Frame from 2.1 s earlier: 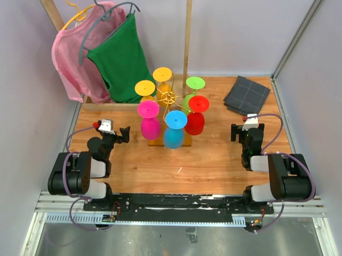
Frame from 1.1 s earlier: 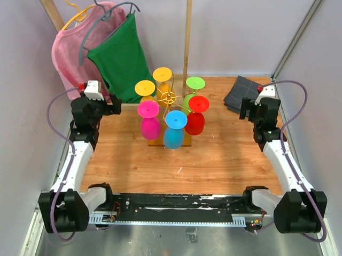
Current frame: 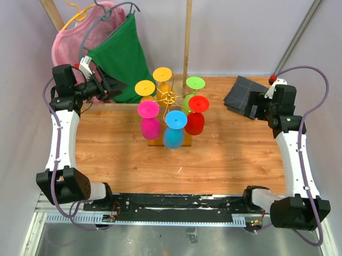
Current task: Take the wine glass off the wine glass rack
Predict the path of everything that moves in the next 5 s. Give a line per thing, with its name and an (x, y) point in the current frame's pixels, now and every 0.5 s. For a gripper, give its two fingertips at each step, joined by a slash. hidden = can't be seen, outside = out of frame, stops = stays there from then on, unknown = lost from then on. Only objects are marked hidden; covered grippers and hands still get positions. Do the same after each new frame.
robot's left gripper: (122, 92)/(127, 84) (128, 94)/(129, 86) (133, 93)/(133, 86) (135, 92)/(135, 87) (137, 91)/(137, 87) (137, 88)/(137, 88) (137, 86)/(137, 86) (137, 86)/(137, 86) (136, 84)/(136, 84) (134, 84)/(134, 84) (133, 81)/(133, 81)
robot's right gripper: (246, 109)/(267, 112) (246, 111)/(267, 114) (245, 113)/(266, 116) (245, 115)/(266, 118) stops

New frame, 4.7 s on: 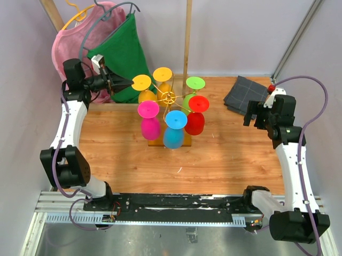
yellow plastic wine glass: (145, 92) (145, 91) (146, 89) (150, 89) (151, 90) (152, 94) (152, 99) (150, 102) (146, 105) (138, 106) (132, 107)
robot's left gripper: (133, 82)/(133, 82) (133, 80)/(133, 80) (134, 78)/(134, 78) (137, 78)/(137, 78) (140, 80)/(140, 80) (140, 83)/(140, 83) (140, 88)/(140, 88) (139, 91)/(139, 91) (134, 93)/(134, 93) (126, 94)/(126, 94) (121, 95)/(121, 95)

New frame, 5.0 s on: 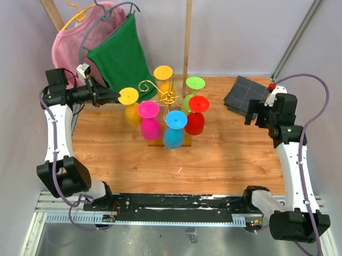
yellow plastic wine glass: (132, 107) (125, 91) (122, 79) (128, 69) (130, 67) (132, 67) (132, 65) (132, 64) stops
robot's left gripper: (120, 94)/(120, 94) (109, 83)/(109, 83) (108, 71)/(108, 71) (113, 61)/(113, 61) (115, 65)/(115, 65) (118, 71)/(118, 71) (119, 84)/(119, 84) (120, 86)/(120, 86) (120, 86)/(120, 86) (120, 87)/(120, 87) (120, 90)/(120, 90)
robot's right gripper: (247, 116)/(269, 118) (249, 110)/(271, 112) (246, 100)/(269, 101) (238, 89)/(258, 89) (210, 75)/(222, 75) (179, 75)/(186, 76) (162, 71)/(167, 74) (144, 71)/(148, 75) (136, 68)/(138, 72) (132, 66)/(135, 70) (129, 58)/(131, 62)

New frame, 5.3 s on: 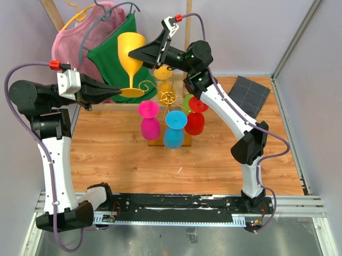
yellow plastic wine glass: (131, 61) (132, 60) (133, 59) (134, 61) (135, 59) (142, 58) (187, 52) (229, 51) (242, 81) (239, 99) (230, 105)
robot's left gripper: (122, 90)/(122, 90) (122, 91)/(122, 91) (122, 89)/(122, 89) (122, 89)/(122, 89) (122, 90)/(122, 90) (121, 81)/(124, 101) (120, 75)/(124, 102) (115, 68)/(120, 92) (114, 65)/(120, 85) (114, 66)/(120, 84) (114, 68)/(119, 86)
robot's right gripper: (129, 53)/(128, 58) (129, 52)/(127, 57) (129, 52)/(127, 57) (129, 51)/(130, 60) (131, 49)/(131, 57) (132, 48)/(132, 55) (152, 41)/(152, 48) (227, 42)/(234, 47) (237, 75)/(252, 78) (231, 91)/(248, 91) (223, 100)/(240, 99)

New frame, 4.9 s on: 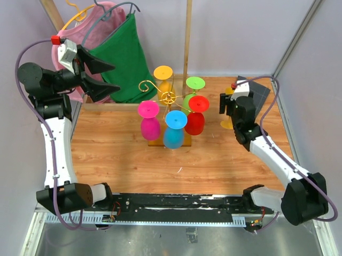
yellow plastic wine glass: (230, 105) (229, 106) (230, 107) (231, 112) (231, 116) (230, 120) (229, 123) stops
robot's left gripper: (114, 67)/(120, 86) (114, 70)/(117, 86) (114, 72)/(117, 88) (114, 74)/(117, 90) (115, 75)/(117, 90) (115, 75)/(117, 90) (115, 75)/(117, 90) (115, 75)/(117, 90) (115, 75)/(117, 90) (115, 76)/(117, 91) (121, 79)/(123, 88)
robot's right gripper: (224, 100)/(241, 99) (223, 102)/(240, 102) (224, 103)/(240, 104) (225, 108)/(241, 111) (224, 112)/(240, 115) (224, 114)/(239, 118) (221, 115)/(239, 119) (222, 112)/(240, 117) (223, 108)/(242, 113) (237, 85)/(260, 92) (265, 73)/(291, 83)

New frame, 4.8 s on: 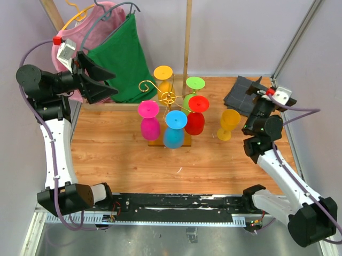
robot's left gripper: (115, 76)/(118, 89) (124, 78)/(128, 79) (129, 98)/(134, 91) (132, 105)/(134, 99) (134, 109)/(135, 103) (134, 113)/(135, 107) (136, 120)/(137, 115) (138, 119)/(139, 114) (139, 113)/(140, 108) stops
robot's right gripper: (261, 76)/(286, 86) (266, 73)/(292, 82) (267, 75)/(293, 84) (267, 77)/(295, 85) (269, 82)/(297, 89) (274, 86)/(303, 93) (277, 89)/(306, 96) stops

